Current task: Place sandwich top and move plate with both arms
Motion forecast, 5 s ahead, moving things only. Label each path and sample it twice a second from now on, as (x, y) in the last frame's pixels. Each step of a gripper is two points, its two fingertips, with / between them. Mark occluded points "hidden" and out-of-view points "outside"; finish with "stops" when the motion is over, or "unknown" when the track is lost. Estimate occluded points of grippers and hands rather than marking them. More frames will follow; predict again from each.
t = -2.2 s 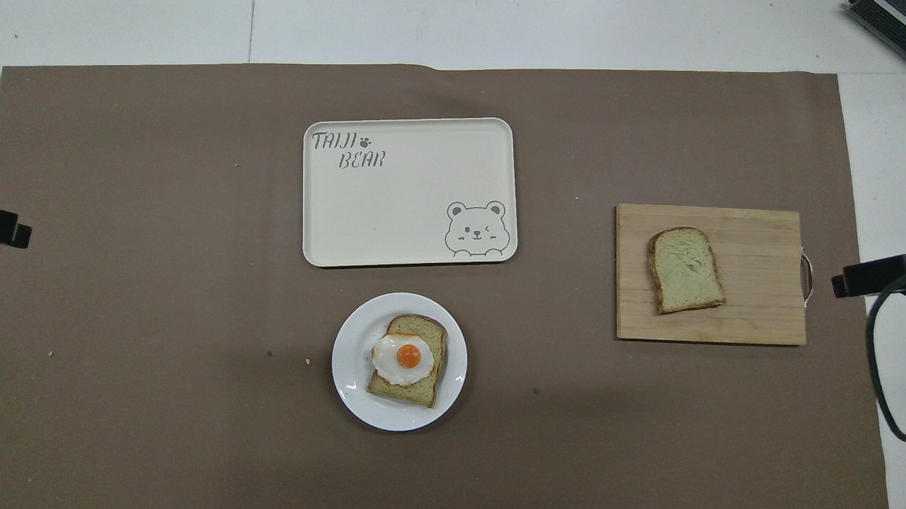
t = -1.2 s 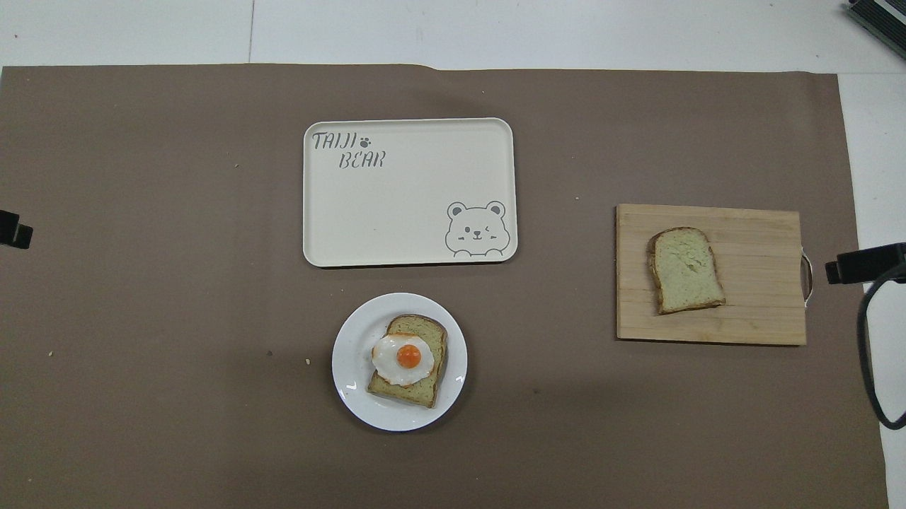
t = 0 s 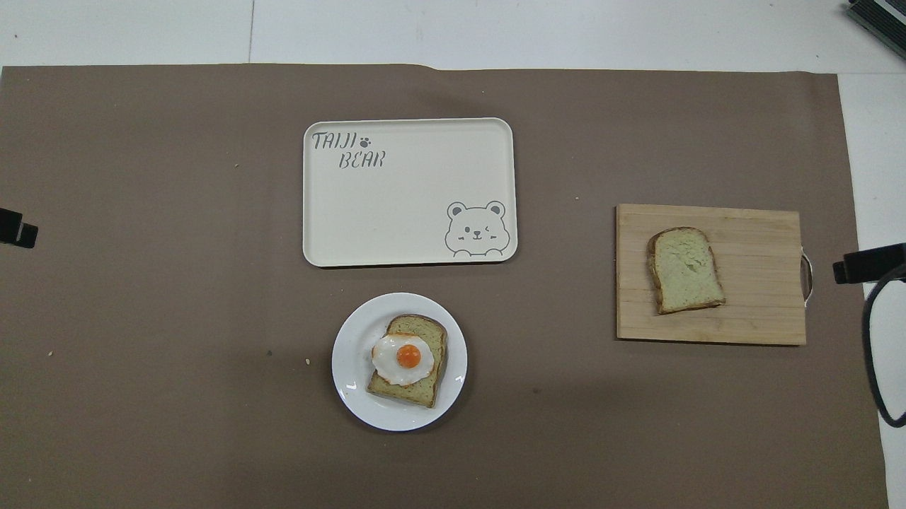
robot's right gripper: outside/(843, 272) outside/(845, 272) outside/(845, 272) outside/(845, 272) outside/(845, 274) outside/(844, 276) outside/(844, 277) outside/(843, 279) outside/(839, 276) (877, 257)/(801, 262) (820, 245)/(754, 248)

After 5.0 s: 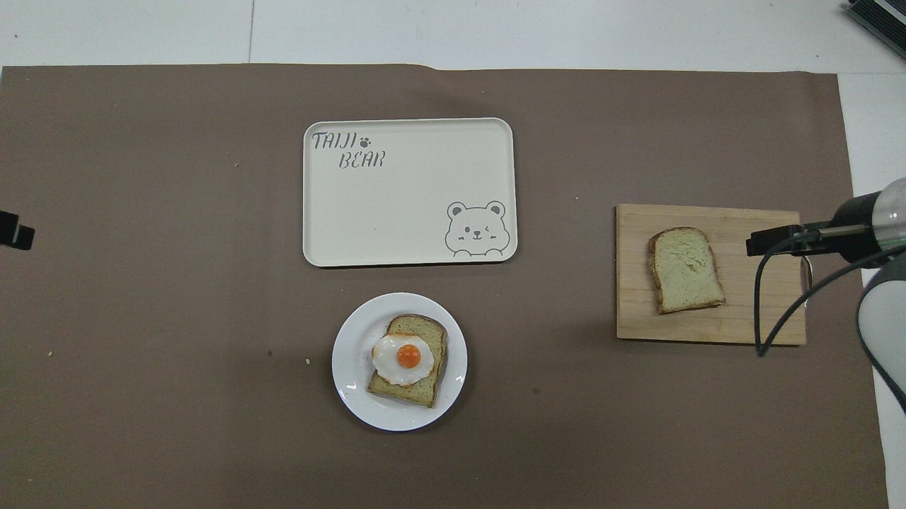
plain bread slice: (687, 270) (687, 270) (687, 270) (687, 270) (687, 270) (688, 269) (689, 266) (693, 256) (684, 250) (621, 253) (530, 271)
robot's right gripper: (818, 244)/(752, 247) (778, 225)/(723, 229) (758, 233)/(709, 240) (737, 249)/(692, 256) (727, 255)/(683, 263) (705, 258)/(689, 261) (703, 258)/(694, 259) (711, 244)/(704, 245) (719, 239)/(711, 240) (642, 243)/(633, 244) (551, 265)/(542, 265)

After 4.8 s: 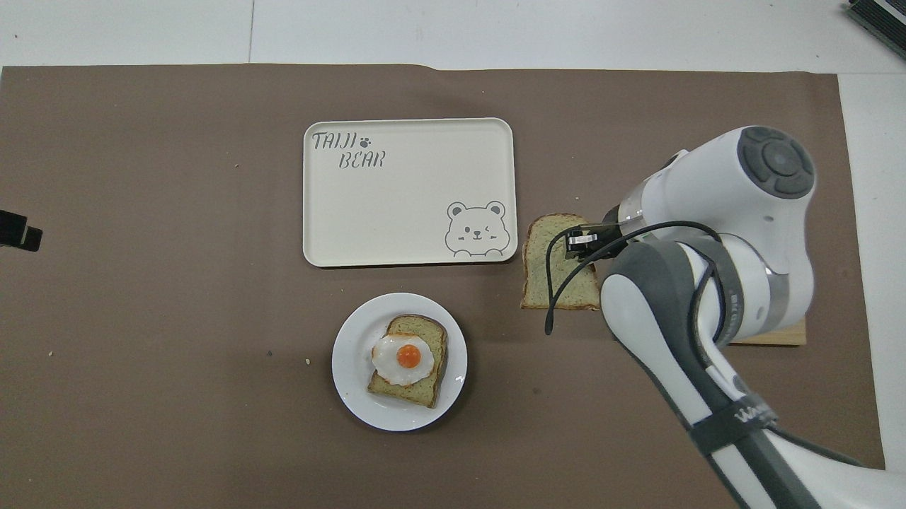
plain bread slice: (561, 263) (482, 285) (421, 313) (403, 332) stops
robot's left gripper: (27, 241)/outside (27, 241)/outside (27, 241)/outside (30, 241)/outside (30, 241)/outside (38, 241)/outside (58, 242)/outside (59, 242)/outside (53, 240)/outside (38, 233)/outside (44, 244)/outside
robot's right gripper: (585, 256)/(576, 256) (504, 279)/(496, 279) (434, 313)/(426, 313) (426, 326)/(418, 327) (434, 324)/(414, 327) (481, 286)/(426, 289) (557, 264)/(498, 262) (617, 289)/(554, 289) (711, 266)/(648, 263) (798, 260)/(731, 256) (872, 246)/(797, 237)

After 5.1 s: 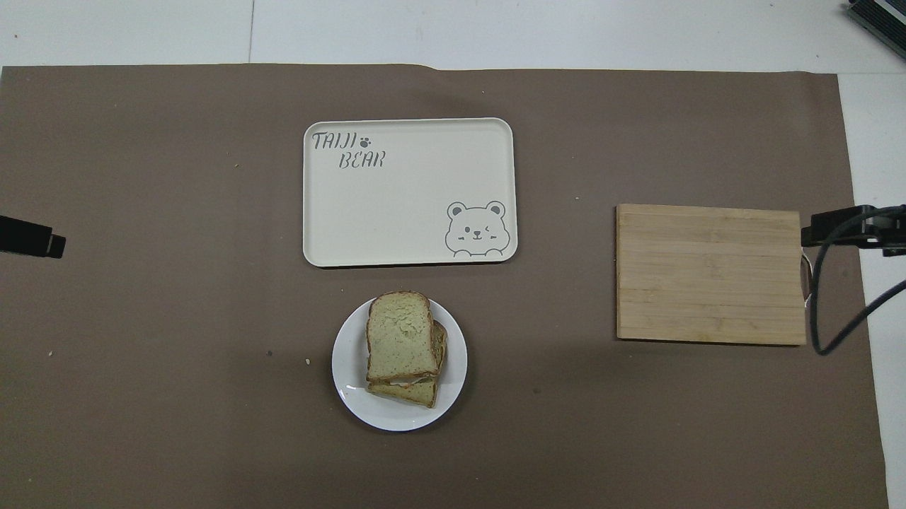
plain bread slice: (401, 336) (401, 336) (401, 336) (401, 336) (401, 336) (401, 336) (401, 336) (401, 336) (387, 334) (378, 303) (366, 237)
round white plate: (399, 362) (399, 362) (399, 362) (399, 362) (399, 362) (399, 362) (399, 362) (400, 362) (390, 355) (382, 324) (371, 262)
bread slice with egg: (408, 361) (408, 361) (408, 361) (408, 361) (408, 361) (408, 361) (408, 361) (409, 360) (400, 353) (392, 321) (382, 256)
robot's left gripper: (51, 247)/outside (136, 284)/(68, 275) (252, 305)/(202, 299) (316, 342)/(279, 336) (335, 352)/(312, 348) (345, 358)/(331, 356) (350, 365)/(341, 363) (350, 363)/(346, 362) (337, 359)/(336, 359) (325, 331)/(325, 331) (315, 270)/(314, 270)
robot's right gripper: (883, 245)/(806, 237) outside/(854, 250) outside/(836, 262) outside/(840, 275) outside/(839, 276) outside/(837, 275) outside/(833, 273) outside/(830, 273) outside/(831, 273) outside/(833, 260) outside/(833, 258)

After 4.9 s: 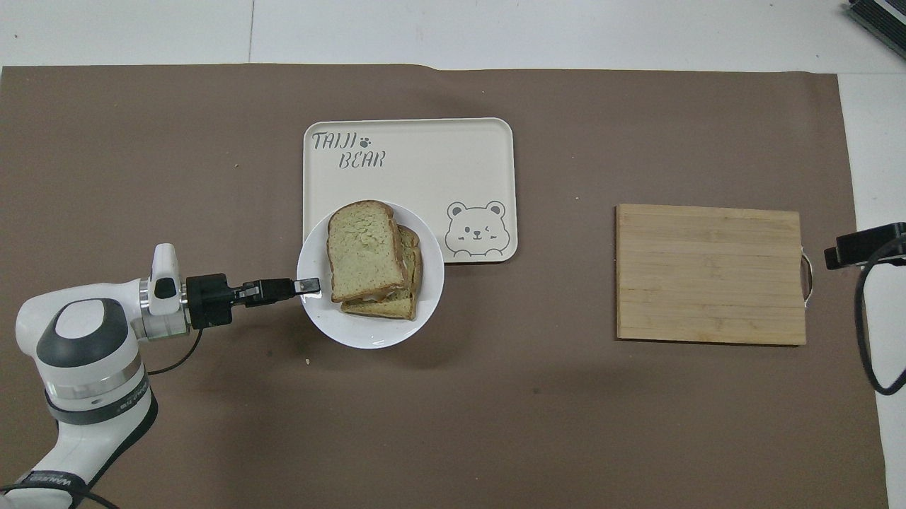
plain bread slice: (365, 252) (368, 193) (389, 170) (403, 160) (414, 161) (413, 160) (414, 166) (408, 164) stops
round white plate: (371, 276) (371, 220) (390, 196) (403, 185) stops
bread slice with egg: (382, 270) (382, 215) (402, 193) (413, 183) stops
robot's left gripper: (316, 284)/(316, 284) (318, 228)/(318, 228) (346, 201)/(345, 202) (346, 187)/(346, 188) (367, 191)/(367, 191) (358, 188)/(357, 188) (359, 188)/(357, 189) (349, 163)/(326, 171) (272, 150)/(233, 155) (169, 171)/(103, 165) (89, 208)/(4, 197)

